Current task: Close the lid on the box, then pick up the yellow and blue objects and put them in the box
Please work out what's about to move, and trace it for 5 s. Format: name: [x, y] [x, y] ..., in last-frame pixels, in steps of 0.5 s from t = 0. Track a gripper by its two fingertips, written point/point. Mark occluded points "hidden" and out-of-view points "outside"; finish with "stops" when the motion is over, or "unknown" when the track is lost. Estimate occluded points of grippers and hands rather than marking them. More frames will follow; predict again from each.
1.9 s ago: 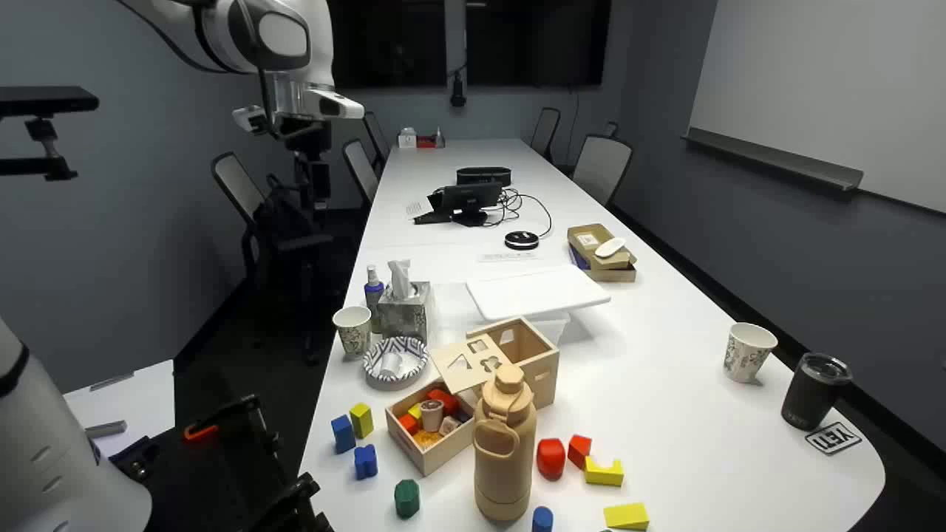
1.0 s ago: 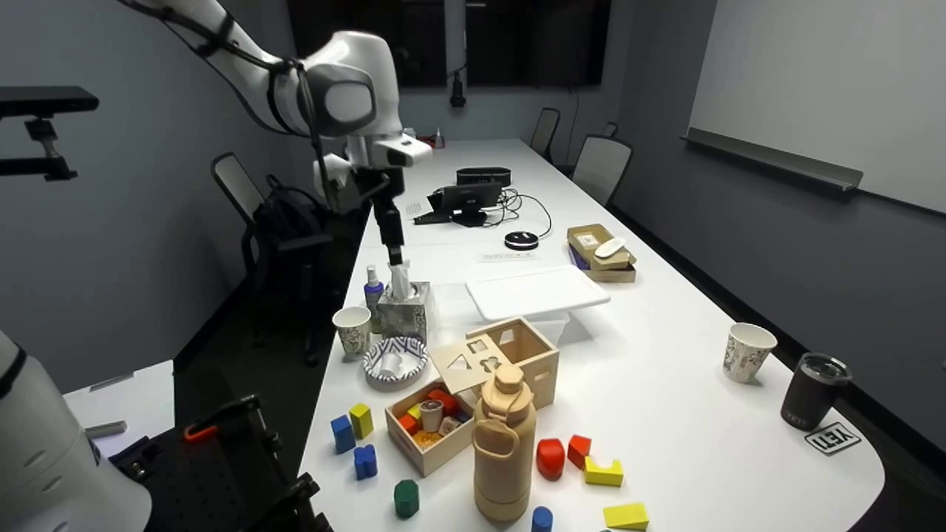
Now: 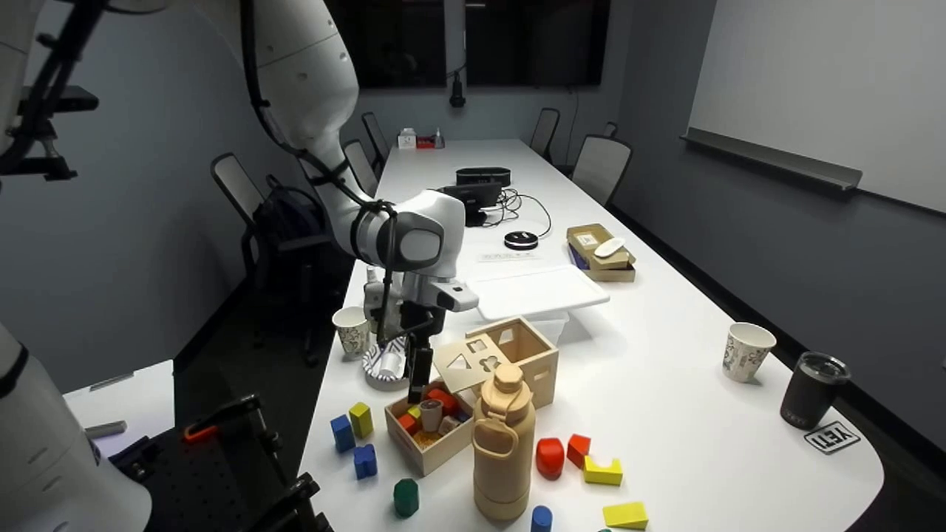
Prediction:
wooden lid with shape holes: [471, 362] [473, 361] [494, 352] [512, 345] [518, 342] stops
gripper: [416, 401]/[410, 376] [437, 396]/[428, 374] [465, 384]/[453, 364] [483, 384]/[471, 365] [493, 373]/[480, 353] [456, 361]/[444, 342] [403, 360]/[390, 340] [367, 393]/[354, 370] [364, 416]/[349, 392] [365, 419]/[348, 397] [371, 422]/[360, 407]

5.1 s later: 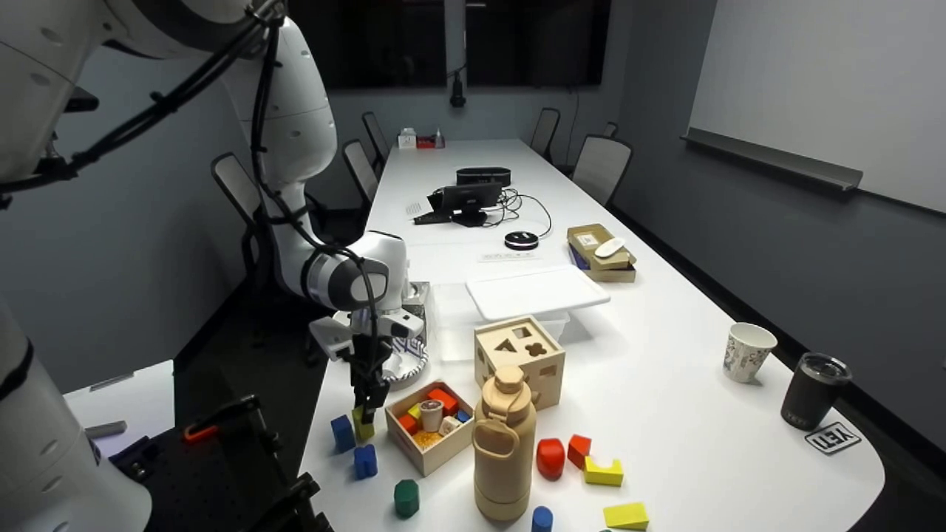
yellow block: [362, 423] [366, 415] [382, 369] [431, 299] [498, 275] [519, 296] [519, 310] [520, 315] stops
gripper: [370, 421]/[361, 410] [371, 416]/[365, 407] [375, 373]/[368, 366] [434, 289]/[428, 283] [508, 266]/[501, 260] [526, 298]/[519, 292] [523, 309]/[516, 303] [524, 315]/[517, 308] stops

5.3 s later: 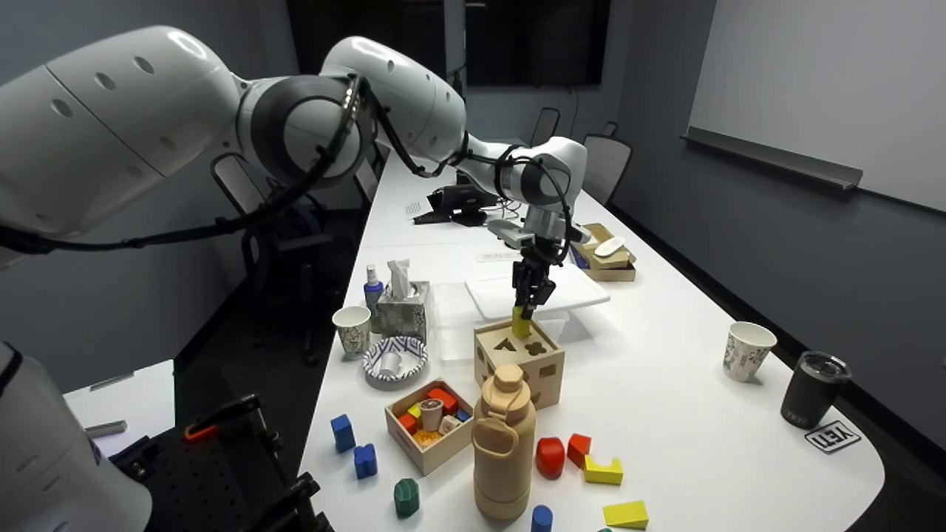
gripper: [526, 319]/[519, 312] [526, 322]/[519, 316] [530, 324]/[517, 312] [532, 305]/[512, 288] [497, 294]/[478, 280] [471, 315]/[457, 298] [471, 316]/[457, 299] [445, 356]/[428, 339] [400, 388]/[383, 368] [342, 433]/[336, 404] [360, 450]/[367, 410]

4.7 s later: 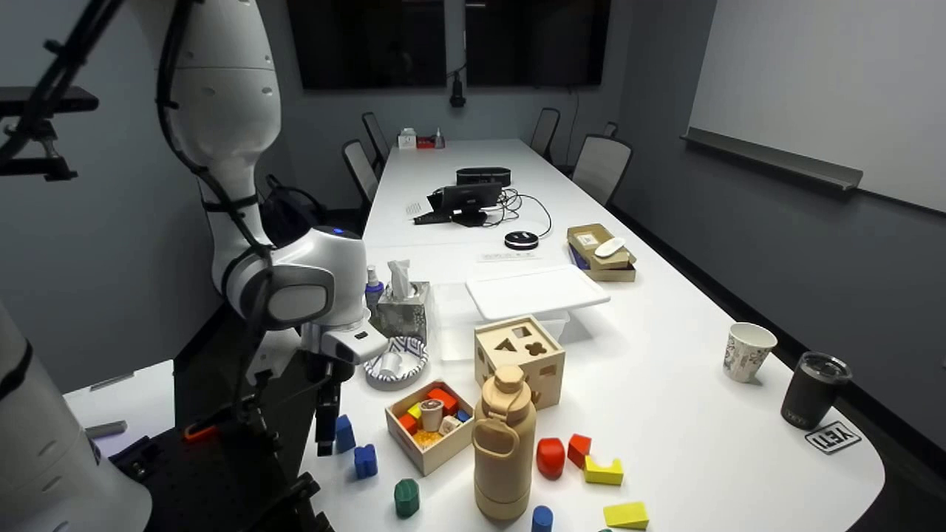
blue clover-shaped block: [365, 461] [365, 461] [365, 461] [365, 461] [365, 461] [365, 465] [364, 461] [394, 416] [425, 371] [470, 309] [504, 306]
gripper: [329, 450]/[331, 416] [368, 452]/[375, 411] [356, 466]/[362, 425] [360, 474]/[364, 435] [364, 479]/[366, 443] [366, 474]/[366, 456] [365, 469]/[365, 452] [370, 446]/[368, 430] [423, 383]/[416, 371] [476, 311]/[464, 305] [512, 309]/[497, 304]

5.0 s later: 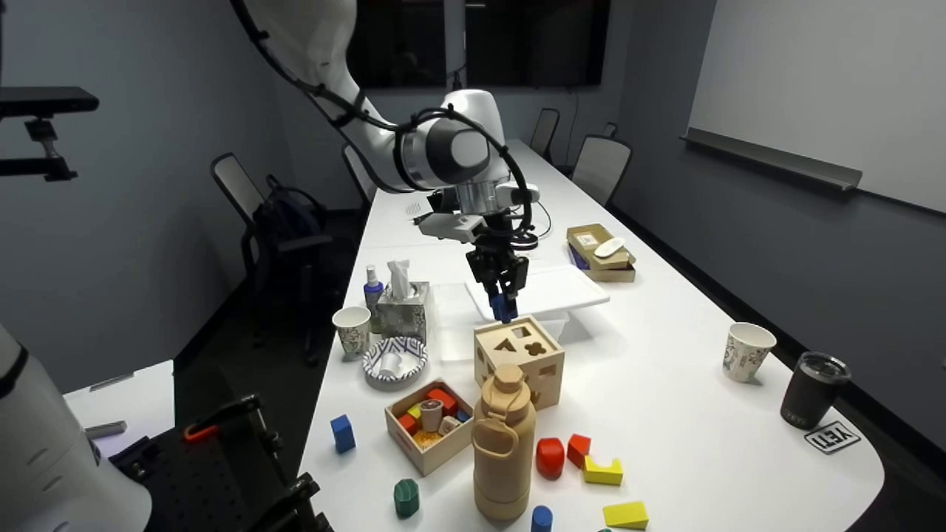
blue clover-shaped block: [504, 306] [522, 321] [525, 321] [529, 334] [532, 338] stops
gripper: [512, 309]/[497, 304] [531, 326]/[515, 322] [534, 323]/[519, 318] [539, 336]/[523, 331] [540, 343]/[525, 337] stops

